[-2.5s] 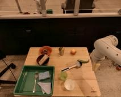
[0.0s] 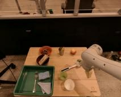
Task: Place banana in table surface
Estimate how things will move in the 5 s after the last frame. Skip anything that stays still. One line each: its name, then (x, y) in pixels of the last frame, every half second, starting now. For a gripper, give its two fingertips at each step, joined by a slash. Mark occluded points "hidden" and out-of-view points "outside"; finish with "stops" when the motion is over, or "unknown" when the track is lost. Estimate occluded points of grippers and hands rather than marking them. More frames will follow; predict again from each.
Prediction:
robot's right gripper: (88, 77)/(79, 64) (85, 78)/(74, 66) (81, 78)/(69, 68) (80, 76)/(69, 65) (80, 73)/(69, 63) (77, 70)/(68, 60) (73, 66)/(64, 56) (70, 61)/(62, 51) (70, 58)/(63, 47) (68, 56)/(63, 45) (68, 55)/(63, 44)

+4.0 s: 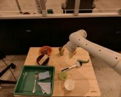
robot's right gripper: (70, 58)/(63, 47) (68, 56)/(63, 45) (68, 55)/(63, 44) (67, 54)/(63, 43) (66, 53)/(63, 43) (66, 53)/(62, 43) (66, 53)/(62, 45) (65, 51)/(64, 48) (64, 49)/(64, 49) (64, 48)/(63, 48) (64, 47)/(63, 46)

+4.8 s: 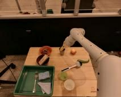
small yellow banana: (62, 49) (62, 48) (62, 48) (62, 49) (62, 50) (62, 51) (62, 52) (62, 52) (63, 52) (64, 53) (65, 53)
robot's right gripper: (64, 47)/(63, 47) (64, 47)/(63, 46) (63, 46)/(63, 45) (63, 46)/(63, 45) (63, 45)/(63, 44) (63, 45)/(63, 45) (64, 49)/(64, 49) (65, 51)/(65, 51) (67, 53)/(67, 52) (68, 53)/(67, 53) (69, 54)/(69, 53)

